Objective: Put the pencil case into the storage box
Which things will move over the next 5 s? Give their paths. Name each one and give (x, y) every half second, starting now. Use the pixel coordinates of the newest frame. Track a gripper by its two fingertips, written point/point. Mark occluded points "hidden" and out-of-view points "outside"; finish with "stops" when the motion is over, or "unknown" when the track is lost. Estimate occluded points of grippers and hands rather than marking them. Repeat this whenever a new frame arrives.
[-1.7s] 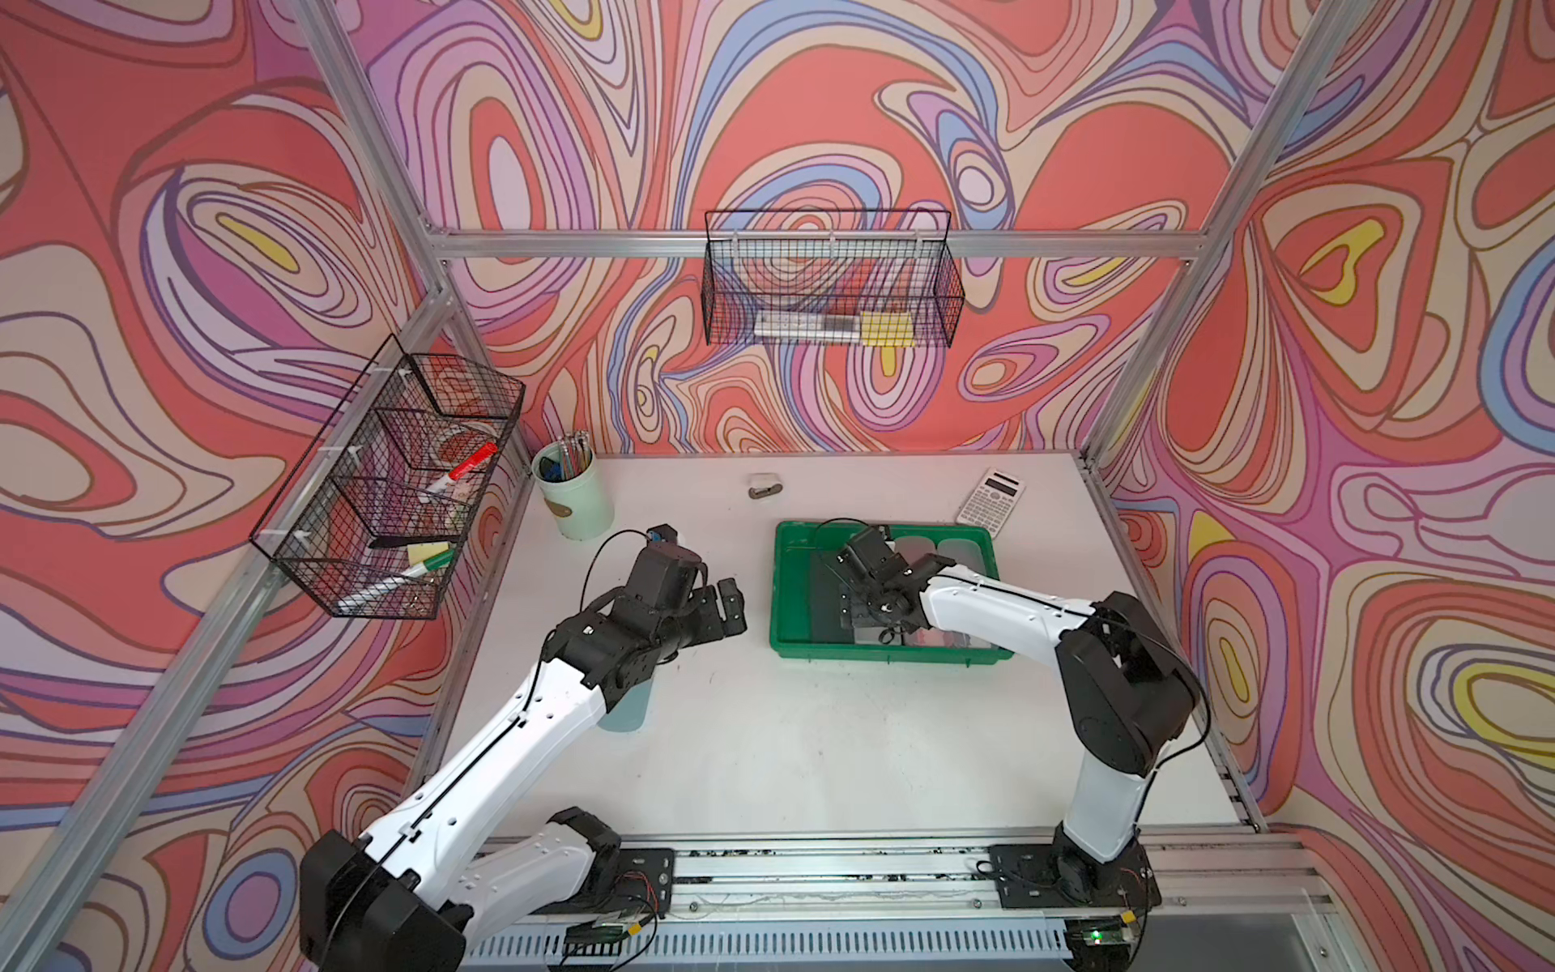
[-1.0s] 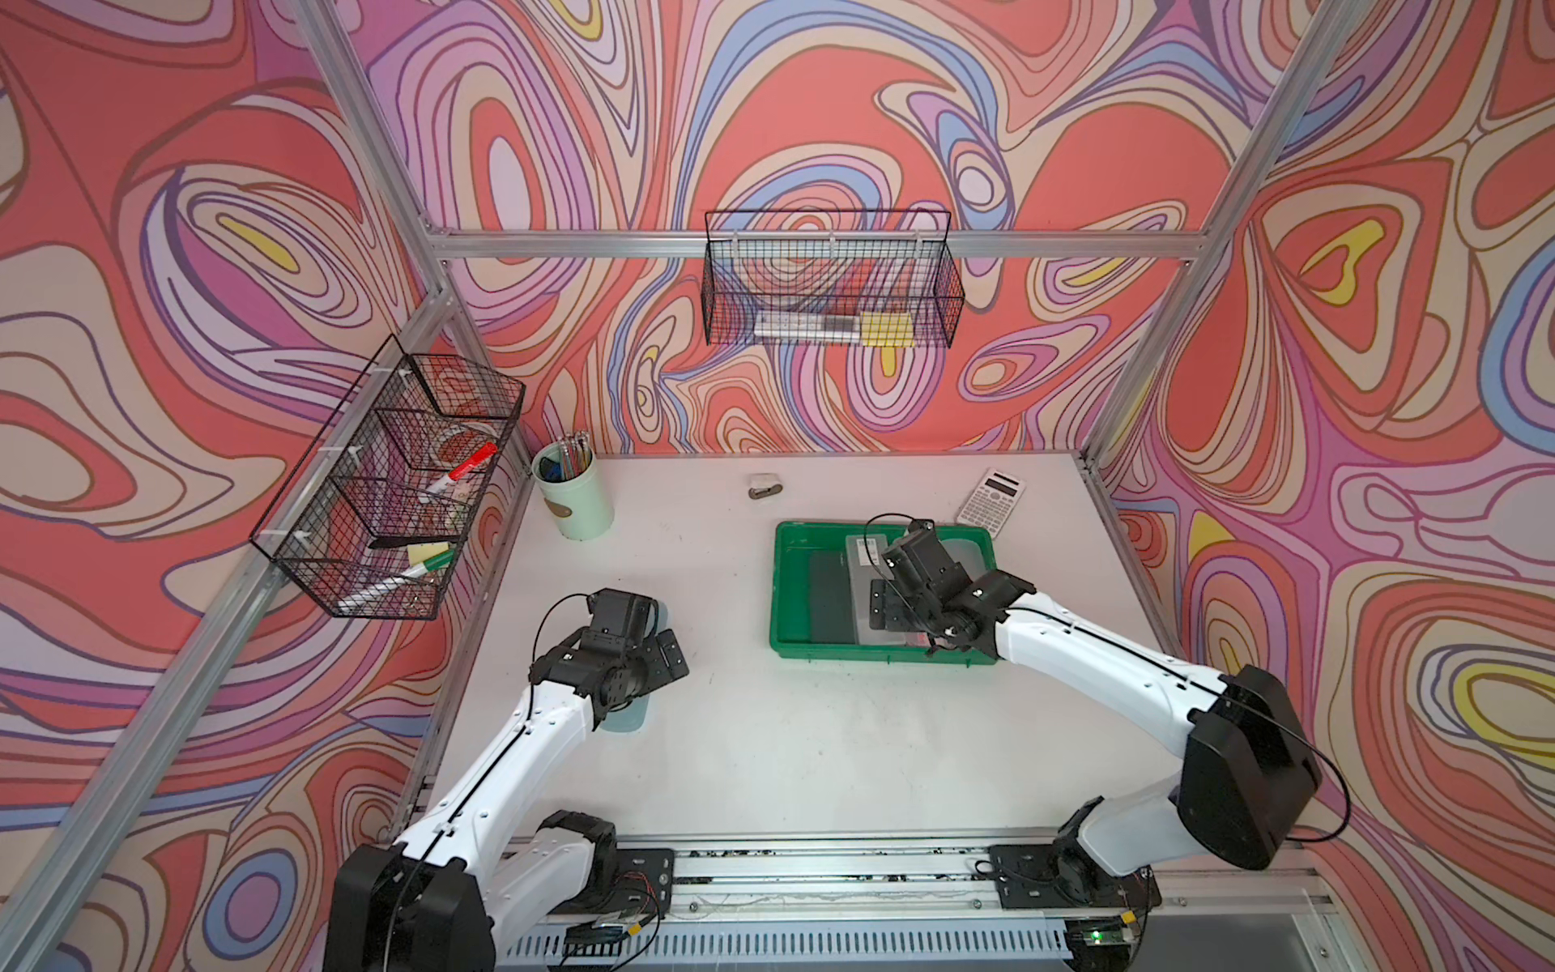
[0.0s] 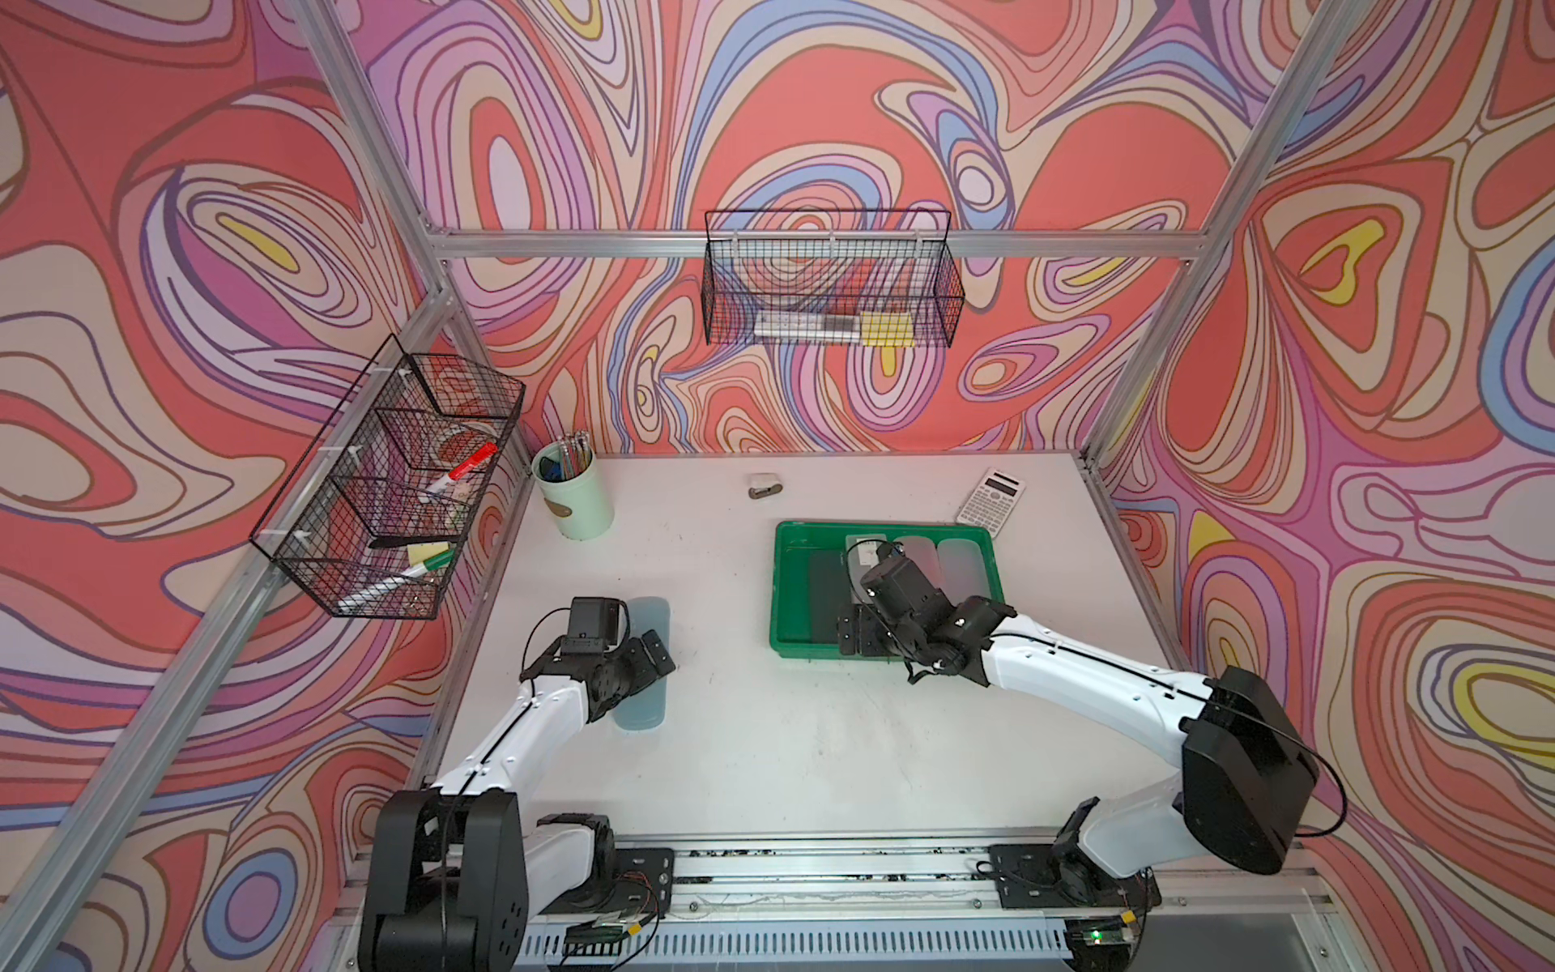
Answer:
blue pencil case: (641, 661) (644, 661) (647, 661) (650, 660) (656, 657) (663, 654) (672, 654) (692, 656) (726, 599) (818, 577) (836, 580)
left gripper: (673, 666)/(654, 632) (660, 613)/(640, 577) (647, 559)/(626, 522) (641, 532)/(619, 493) (645, 541)/(622, 502) (646, 544)/(622, 503) (648, 542)/(623, 502) (651, 537)/(624, 498) (671, 533)/(643, 493) (721, 536)/(700, 493) (728, 541)/(708, 497)
right gripper: (843, 646)/(848, 607) (761, 663)/(780, 638) (679, 680)/(712, 669) (629, 683)/(673, 681) (634, 672)/(680, 667) (641, 670)/(688, 660) (650, 668)/(696, 658) (673, 666)/(717, 656) (706, 619)/(753, 612) (796, 597)/(844, 590) (812, 595)/(860, 590)

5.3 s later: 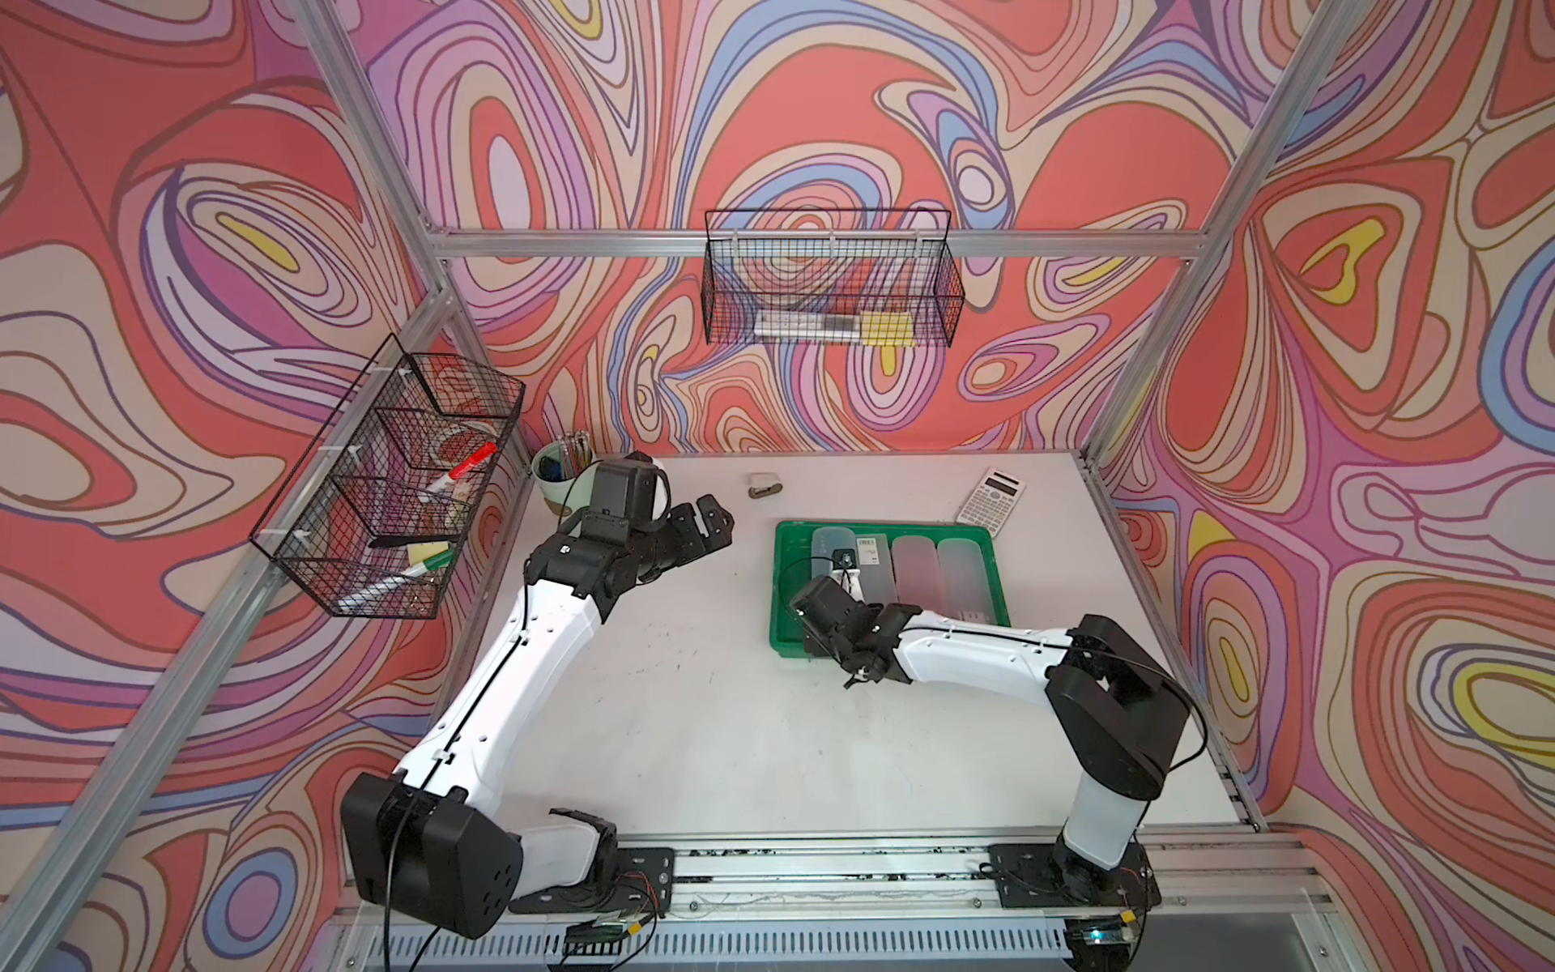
left gripper: (731, 539)/(709, 496) (731, 544)/(709, 501) (719, 569)/(705, 525) (717, 578)/(700, 535) (717, 582)/(702, 539) (703, 605)/(691, 559) (678, 610)/(643, 597) (660, 600)/(605, 601) (648, 588)/(582, 595) (658, 578)/(600, 581) (658, 581)/(600, 583)
right gripper: (809, 598)/(855, 593) (804, 600)/(850, 598) (809, 595)/(850, 590) (804, 603)/(848, 600) (804, 609)/(848, 606) (808, 594)/(850, 594) (928, 573)/(971, 565) (973, 570)/(1022, 569) (991, 569)/(1044, 578) stops

